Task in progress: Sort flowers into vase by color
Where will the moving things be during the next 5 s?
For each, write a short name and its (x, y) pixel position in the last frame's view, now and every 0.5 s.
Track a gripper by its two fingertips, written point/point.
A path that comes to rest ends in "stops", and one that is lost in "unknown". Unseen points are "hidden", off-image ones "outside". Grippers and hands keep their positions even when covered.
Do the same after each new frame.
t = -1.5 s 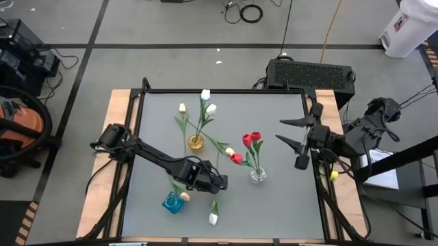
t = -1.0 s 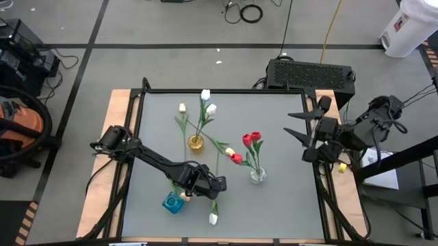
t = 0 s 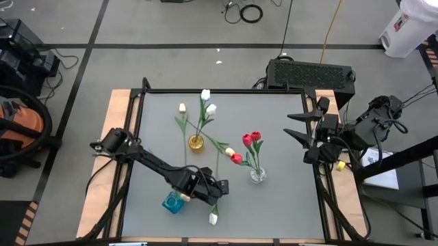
robot's left gripper: (216, 191)/(223, 190) (214, 189)/(221, 188) (212, 192)/(219, 191) (211, 195)/(218, 194) (211, 196)/(218, 196) (213, 198)/(220, 198) (214, 198)/(219, 198) (216, 200)/(216, 200) (218, 202)/(218, 202) (219, 205)/(219, 205) (210, 203)/(210, 203)

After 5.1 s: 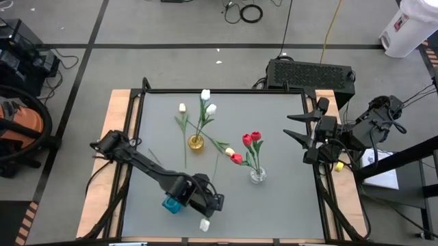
white tulip: (209, 196) (209, 184) (208, 172) (210, 159) (215, 153) (220, 150) (229, 155) (236, 160) (240, 163) (244, 166) (244, 166)
robot's left gripper: (208, 202)/(209, 202) (199, 195)/(200, 195) (196, 188)/(196, 188) (204, 169)/(204, 169) (209, 163)/(210, 163) (218, 157)/(218, 157) (226, 162)/(226, 162) (233, 167)/(233, 167) (236, 168)/(236, 168) (240, 173)/(240, 173) (241, 173)/(241, 173)
robot's right gripper: (283, 130)/(287, 118) (283, 130)/(287, 117) (284, 130)/(287, 117) (284, 128)/(288, 115) (281, 119)/(288, 107) (269, 118)/(273, 111) (259, 128)/(263, 121) (253, 134)/(256, 129) (251, 138)/(254, 132) stops

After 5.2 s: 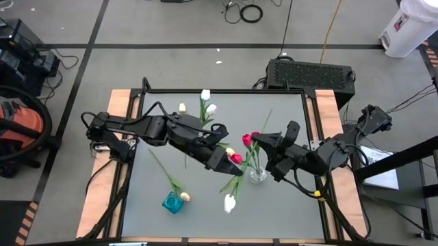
white tulip: (244, 167) (246, 168) (248, 176) (257, 183) (307, 146) (327, 102) (294, 97) (263, 83) (253, 80) (248, 83) (239, 90)
robot's left gripper: (241, 173)/(241, 173) (242, 173)/(243, 173) (245, 162)/(245, 162) (248, 129)/(247, 128) (242, 91)/(242, 93) (239, 79)/(241, 84) (242, 91)/(243, 96) (241, 97)/(242, 103) (239, 93)/(241, 98) (241, 96)/(242, 100) (241, 96)/(243, 101)
robot's right gripper: (252, 136)/(252, 135) (252, 137)/(252, 137) (255, 146)/(255, 146) (265, 146)/(265, 146) (282, 126)/(282, 126) (286, 119)/(286, 119) (265, 117)/(265, 117) (246, 110)/(246, 110) (241, 105)/(241, 105) (239, 109)/(239, 109) (234, 117)/(234, 117)

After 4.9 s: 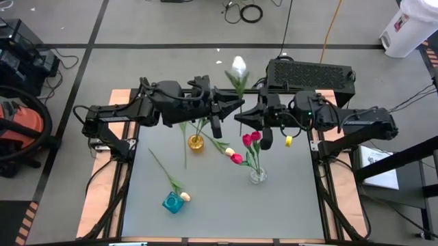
white tulip: (239, 90) (239, 91) (239, 93) (239, 94) (237, 95) (223, 94) (183, 90) (143, 88) (129, 94) (138, 102) (153, 109)
robot's left gripper: (241, 96)/(243, 101) (241, 96)/(243, 101) (241, 95)/(243, 100) (241, 93)/(242, 96) (241, 94)/(242, 95) (228, 93)/(228, 93) (192, 89)/(192, 90) (141, 87)/(142, 87) (131, 92)/(131, 92) (144, 107)/(144, 107) (153, 108)/(153, 109)
robot's right gripper: (234, 117)/(234, 117) (234, 123)/(234, 123) (234, 123)/(234, 123) (234, 123)/(234, 123) (234, 123)/(234, 123) (240, 116)/(240, 110) (253, 114)/(253, 106) (273, 115)/(272, 108) (276, 116)/(275, 110) (275, 111)/(276, 104) (275, 110)/(276, 104)

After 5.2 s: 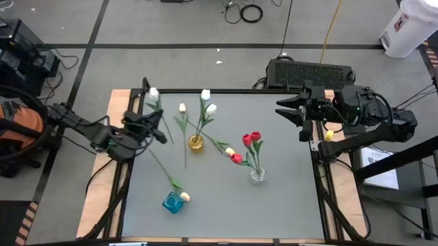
white tulip: (159, 111) (173, 104) (186, 104) (190, 109) (191, 109) (193, 109) (195, 109) (196, 111) (197, 113) (198, 116) (199, 120)
robot's left gripper: (162, 110)/(162, 110) (179, 102)/(179, 102) (190, 103)/(190, 103) (192, 107)/(193, 108) (192, 106)/(193, 107) (193, 103)/(193, 103) (197, 106)/(197, 106) (197, 109)/(197, 109) (199, 111)/(199, 111) (199, 114)/(202, 118) (195, 121)/(198, 125)

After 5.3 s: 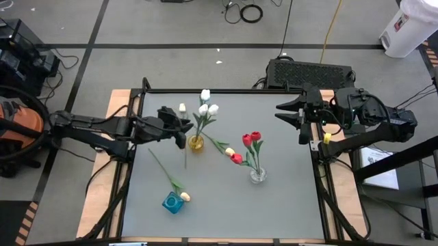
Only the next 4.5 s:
robot's left gripper: (190, 121)/(193, 125) (181, 129)/(184, 131) (172, 120)/(176, 120) (174, 121)/(179, 120) (177, 116)/(182, 115) (178, 119)/(183, 118) (181, 120)/(185, 119) stops

